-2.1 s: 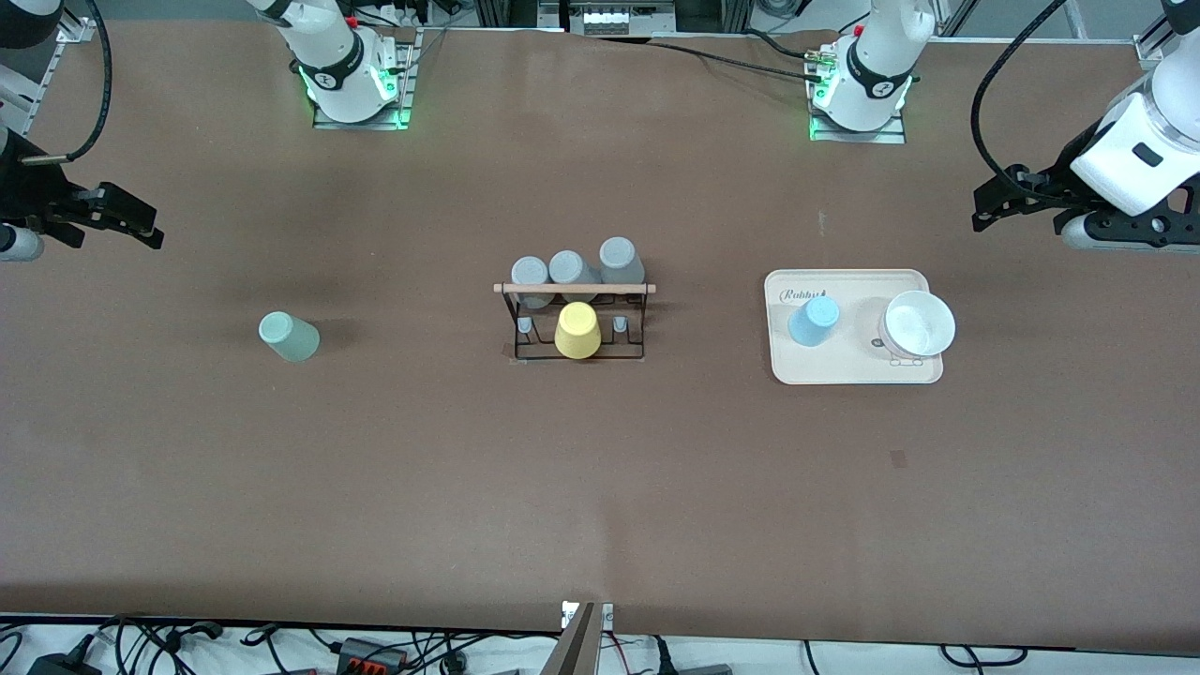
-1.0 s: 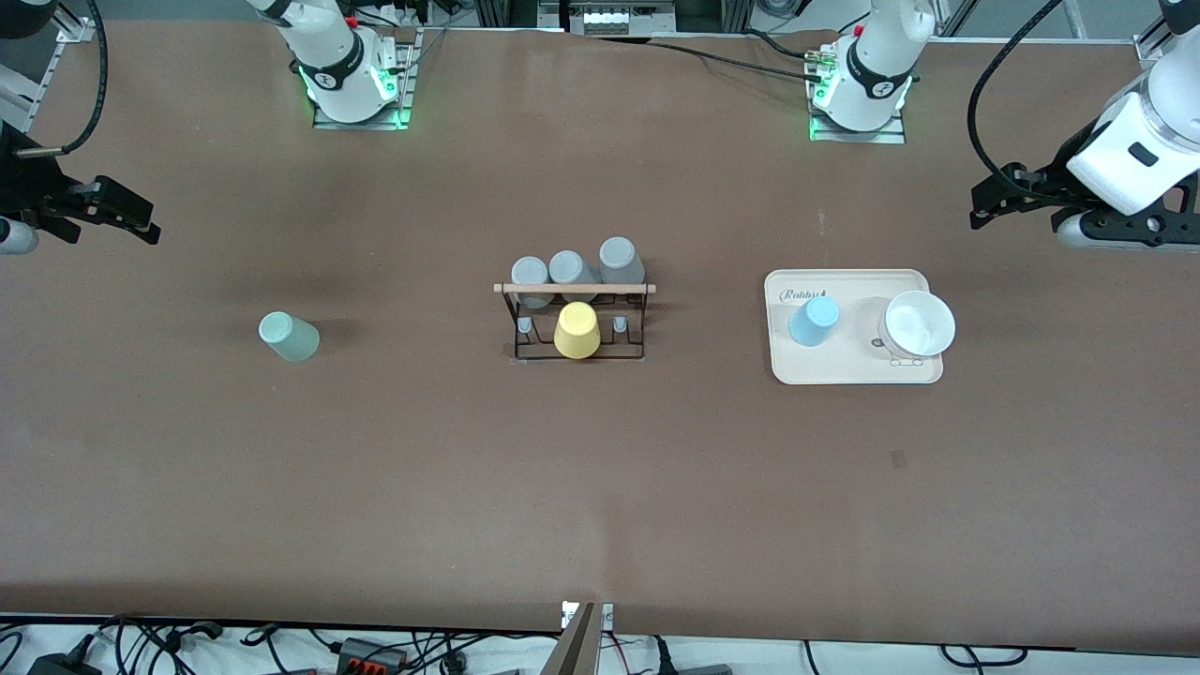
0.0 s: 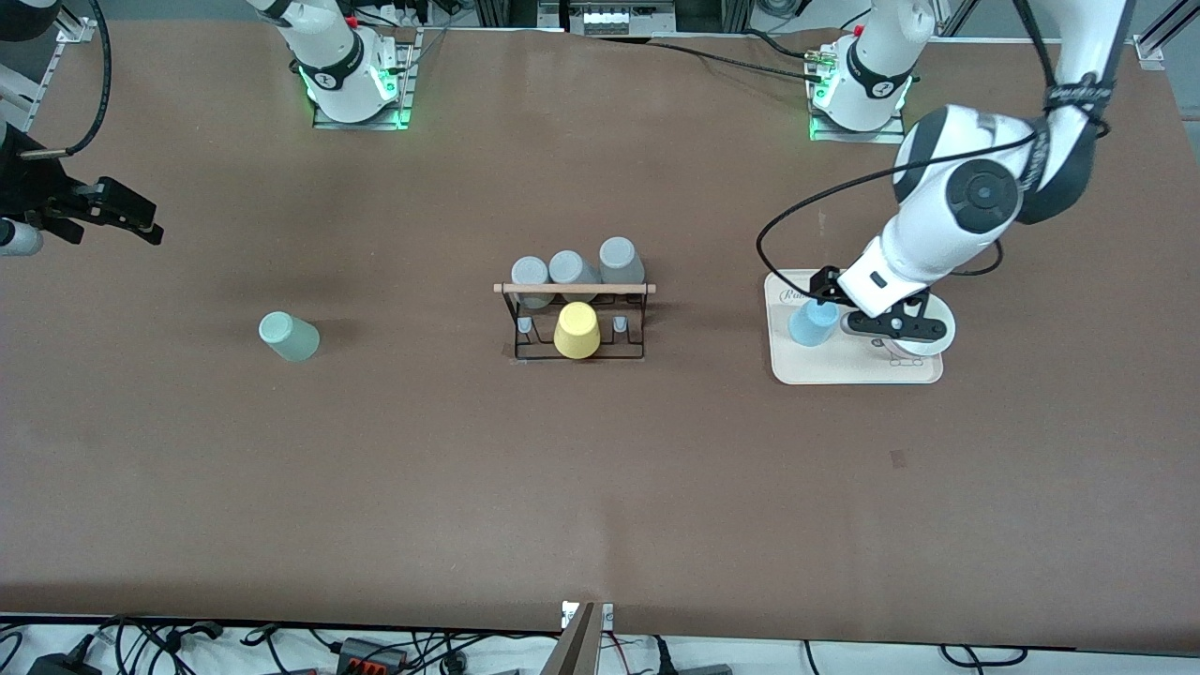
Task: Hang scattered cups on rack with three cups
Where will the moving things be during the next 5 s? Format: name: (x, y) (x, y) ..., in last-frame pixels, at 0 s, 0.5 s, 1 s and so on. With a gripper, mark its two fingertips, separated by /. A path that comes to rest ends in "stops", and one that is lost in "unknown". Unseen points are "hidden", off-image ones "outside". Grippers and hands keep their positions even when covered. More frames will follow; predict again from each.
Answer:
blue cup: (812, 321) (812, 321) (812, 321) (816, 321) (822, 321) (787, 322) (685, 326) (627, 328) stops
robot's left gripper: (822, 298)/(879, 304) (804, 308)/(855, 312) (795, 310)/(845, 315) (800, 314)/(833, 317) (805, 312)/(839, 314) (792, 306)/(832, 311) (671, 321)/(711, 318) (611, 315)/(649, 307) stops
robot's right gripper: (83, 237)/(156, 238) (84, 238)/(157, 239) (90, 243)/(162, 244) (92, 245)/(164, 246) (116, 261)/(184, 262) (157, 295)/(219, 296) (180, 316)/(241, 315) (211, 331)/(267, 329) (239, 337)/(291, 335) (246, 332)/(296, 332) (250, 333)/(299, 332)

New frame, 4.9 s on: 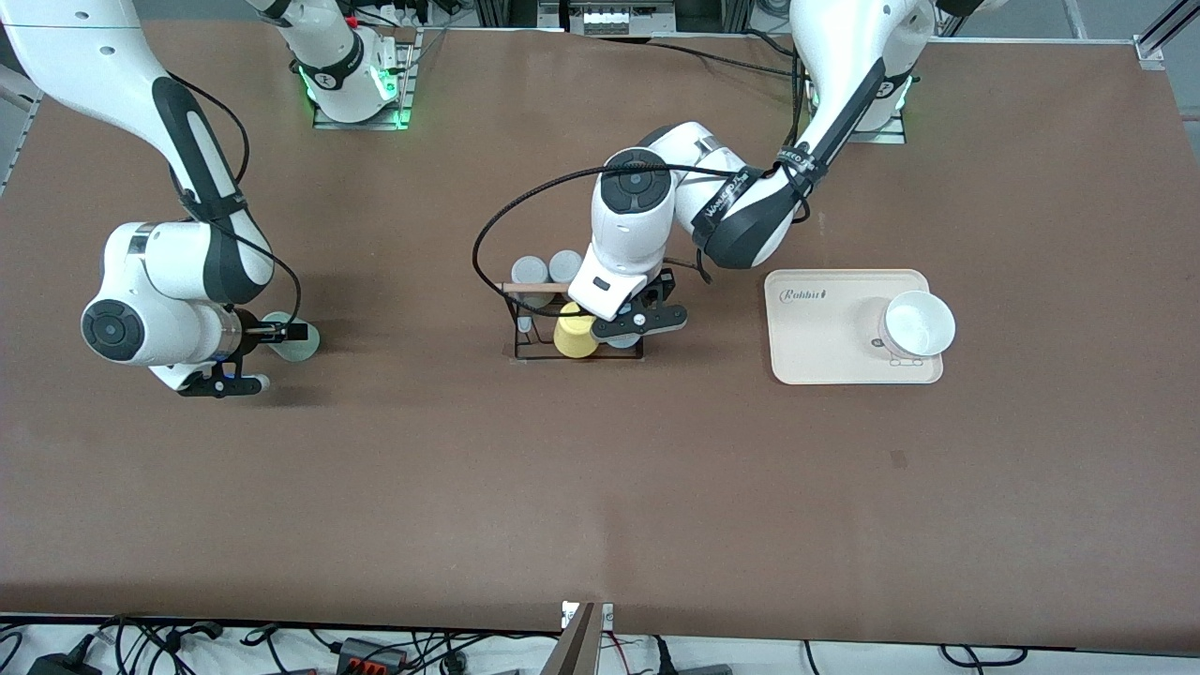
mint green cup: (289, 336) (289, 336) (286, 337) (292, 348) (360, 351) (436, 331) (506, 325) (518, 326) (519, 328) (521, 328) (523, 337)
robot's left gripper: (603, 314)/(639, 308) (593, 316)/(648, 306) (701, 318)/(765, 313) (868, 282)/(943, 283) (1006, 252)/(1081, 259) (1006, 244)/(1081, 252) (1006, 239)/(1082, 248) (1007, 237)/(1083, 246) (1011, 237)/(1086, 246) stops
robot's right gripper: (249, 333)/(299, 332) (253, 333)/(300, 332) (262, 333)/(295, 332) (252, 345)/(290, 342) (335, 343)/(375, 343) (407, 322)/(446, 325) (484, 308)/(520, 320) (494, 311)/(528, 326) (495, 312)/(528, 328) (497, 314)/(530, 330) (495, 311)/(537, 336)

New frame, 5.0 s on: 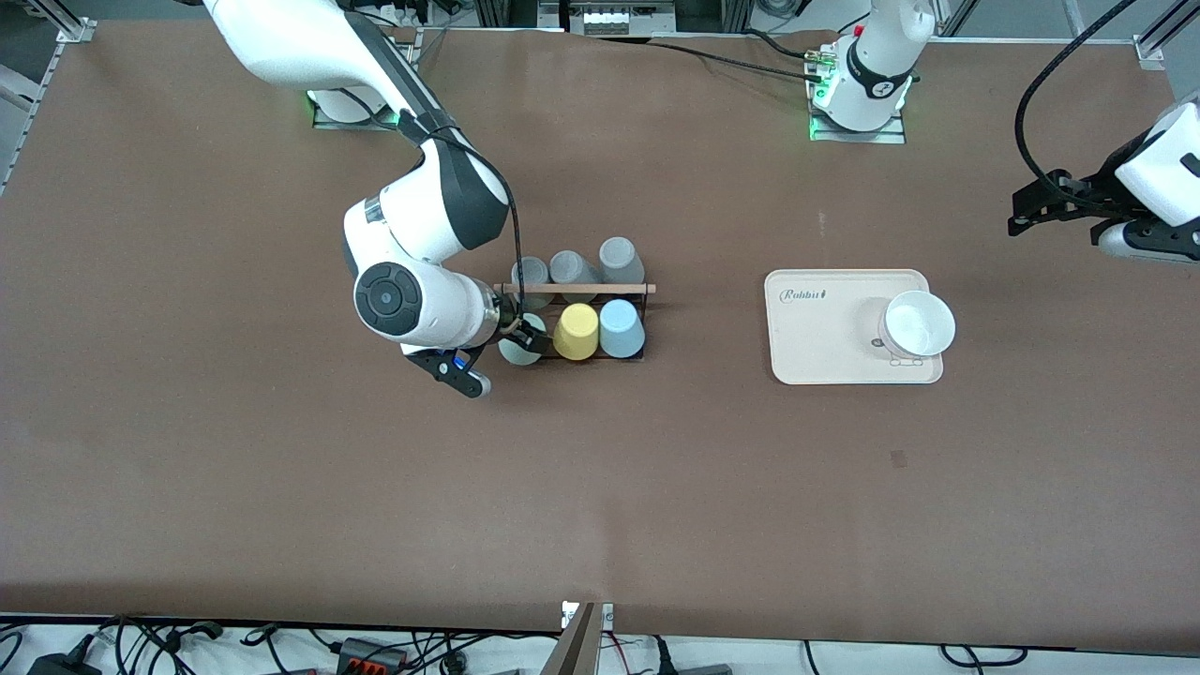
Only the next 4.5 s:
robot's right gripper: (493, 311)/(537, 337) (437, 324)/(483, 357) (287, 344)/(343, 366) (163, 328)/(233, 340) (27, 304)/(111, 309) (46, 282)/(125, 284) (73, 250)/(149, 252) (74, 253)/(150, 255) (65, 256)/(141, 259) (64, 254)/(140, 256)

